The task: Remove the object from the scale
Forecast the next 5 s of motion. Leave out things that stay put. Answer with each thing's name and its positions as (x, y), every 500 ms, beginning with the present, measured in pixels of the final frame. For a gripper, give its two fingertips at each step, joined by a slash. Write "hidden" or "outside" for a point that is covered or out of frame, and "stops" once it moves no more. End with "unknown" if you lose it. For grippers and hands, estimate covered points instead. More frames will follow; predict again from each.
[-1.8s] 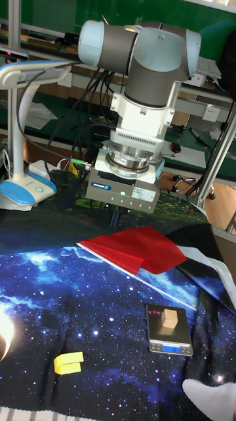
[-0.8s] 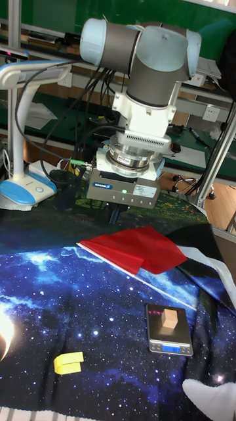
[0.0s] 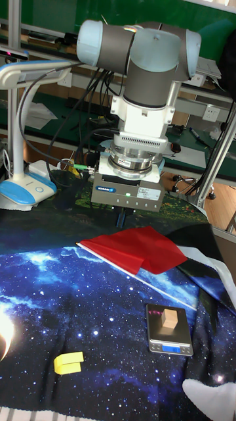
robot gripper: (117, 226)/(122, 227) (116, 226)/(120, 227) (114, 226)/(118, 227) (112, 226)/(117, 227) (110, 228)/(114, 229) (107, 228)/(112, 229) (112, 230)/(116, 231) (135, 251)/(140, 252) (184, 299)/(190, 300) (186, 312)/(194, 313) (178, 317)/(197, 320)

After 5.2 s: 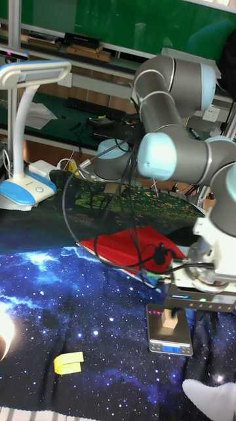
robot gripper: (172, 317)/(198, 320) (165, 316)/(189, 320) (159, 316)/(182, 319) (159, 317)/(181, 321) (160, 318)/(181, 322) (161, 319)/(180, 322) (162, 319)/(179, 322) (162, 319)/(178, 322) (162, 319)/(178, 322) (162, 318)/(178, 321) (158, 317)/(174, 320)

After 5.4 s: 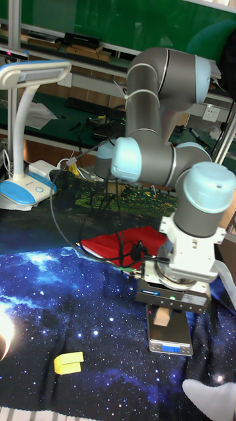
small wooden block: (162, 316) (148, 312) (131, 307) (120, 305) (120, 311) (120, 317) (120, 320) (120, 320) (120, 319) (119, 318) (118, 317)
robot gripper: (155, 316)/(171, 319) (140, 312)/(157, 315) (122, 307)/(139, 309) (112, 306)/(128, 307) (112, 312)/(128, 313) (112, 318)/(128, 319) (112, 320)/(128, 322) (112, 321)/(128, 322) (111, 320)/(128, 321) (111, 319)/(127, 320) (110, 318)/(126, 319)

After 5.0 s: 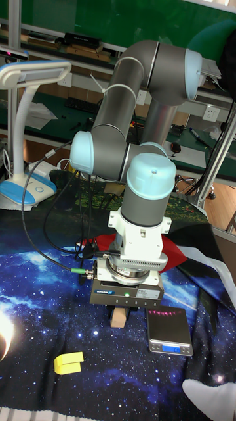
small wooden block: (118, 317) (118, 316) (118, 314) (119, 308) (120, 307) (117, 314) (114, 323) (112, 330) stops
robot gripper: (110, 318)/(126, 319) (109, 317)/(126, 318) (109, 314)/(126, 316) (111, 309)/(127, 310) (112, 308)/(128, 309) (109, 315)/(125, 315) (106, 323)/(122, 324) (103, 330)/(120, 331) (101, 330)/(120, 331) (98, 330)/(120, 330) (98, 327)/(122, 327)

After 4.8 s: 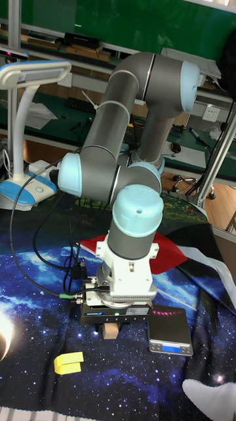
robot gripper: (97, 330)/(120, 330) (101, 322)/(124, 322) (106, 313)/(128, 313) (116, 307)/(134, 308) (130, 304)/(140, 305) (132, 305)/(140, 307) (133, 306)/(139, 308) (132, 306)/(137, 307) (133, 306)/(138, 308) (135, 306)/(140, 307) (139, 299)/(144, 300)

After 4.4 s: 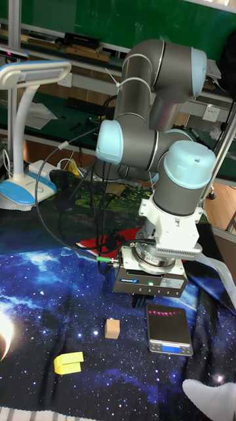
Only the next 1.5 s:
robot gripper: (134, 307)/(139, 308) (138, 300)/(143, 301) (142, 294)/(147, 294) (145, 288)/(150, 289)

